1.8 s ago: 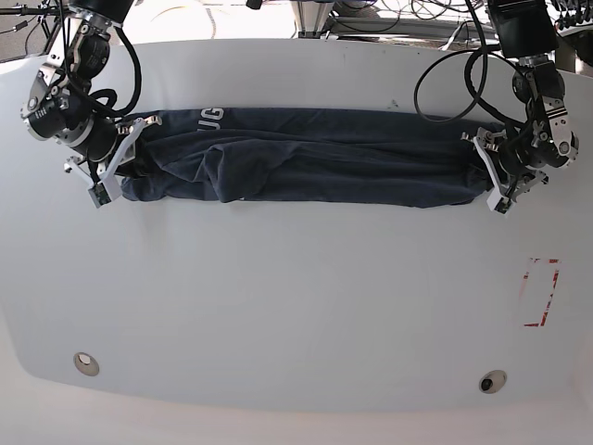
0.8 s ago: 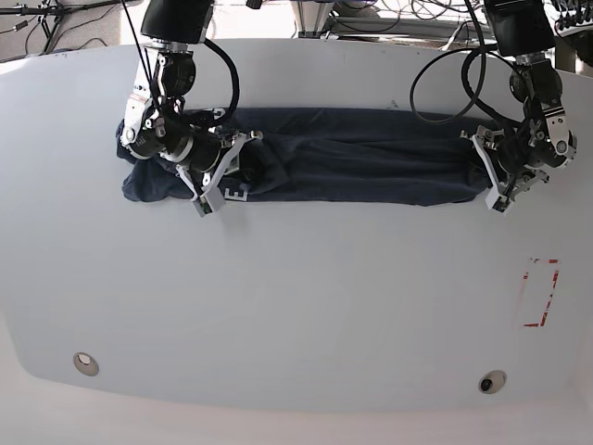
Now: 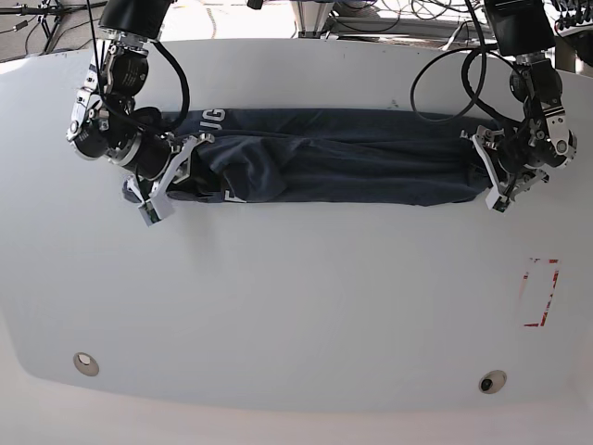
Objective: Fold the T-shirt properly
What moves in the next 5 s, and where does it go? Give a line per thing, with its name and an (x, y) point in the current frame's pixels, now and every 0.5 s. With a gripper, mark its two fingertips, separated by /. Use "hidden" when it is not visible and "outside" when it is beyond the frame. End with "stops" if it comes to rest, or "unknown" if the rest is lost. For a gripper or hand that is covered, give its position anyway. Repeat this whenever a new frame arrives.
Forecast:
robot's right gripper: (217, 192)/(212, 194) (234, 158)/(230, 160) (257, 199)/(252, 201) (262, 196)/(235, 211) (257, 188)/(241, 195) (269, 198)/(266, 199) (272, 211)/(270, 213) (274, 195)/(237, 222) (211, 182)/(202, 186) (185, 161)/(180, 162) (181, 171)/(175, 173)

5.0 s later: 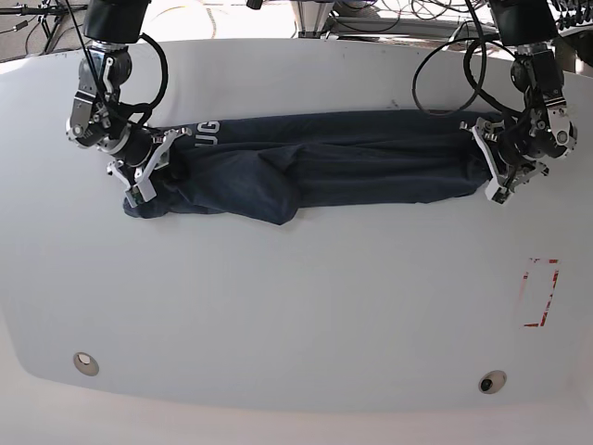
navy blue T-shirt: (310, 163) (317, 158) (316, 157) (312, 157) (308, 158) (297, 162) (284, 168) (267, 168) (262, 169) stops
robot's left gripper: (487, 172)/(467, 161) (526, 214)/(497, 203) (534, 174)/(506, 172) (521, 153)/(498, 156) (479, 166)/(459, 163) (471, 160)/(466, 159) (430, 194)/(424, 189) (343, 201)/(338, 194) (330, 197)/(322, 188) (309, 218)/(290, 194) (275, 254)/(257, 226)

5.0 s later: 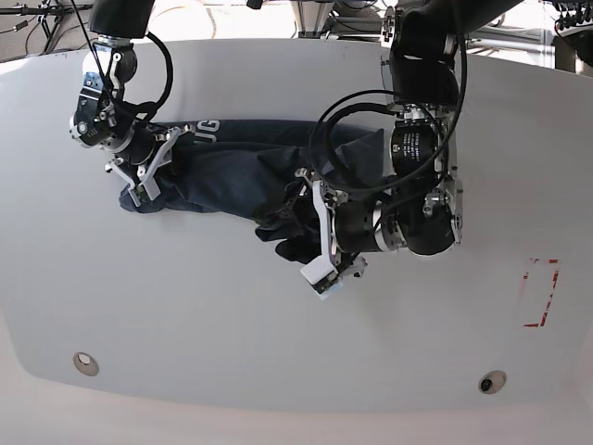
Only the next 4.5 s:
robot's left gripper: (275, 254)/(257, 226) (304, 240)/(285, 214) (273, 247)/(256, 218) (345, 263)/(326, 241) (424, 237)/(403, 225) (388, 218)/(377, 213) (296, 196)/(287, 184) (293, 230)/(285, 217) (360, 210)/(349, 199) (372, 191)/(361, 183)

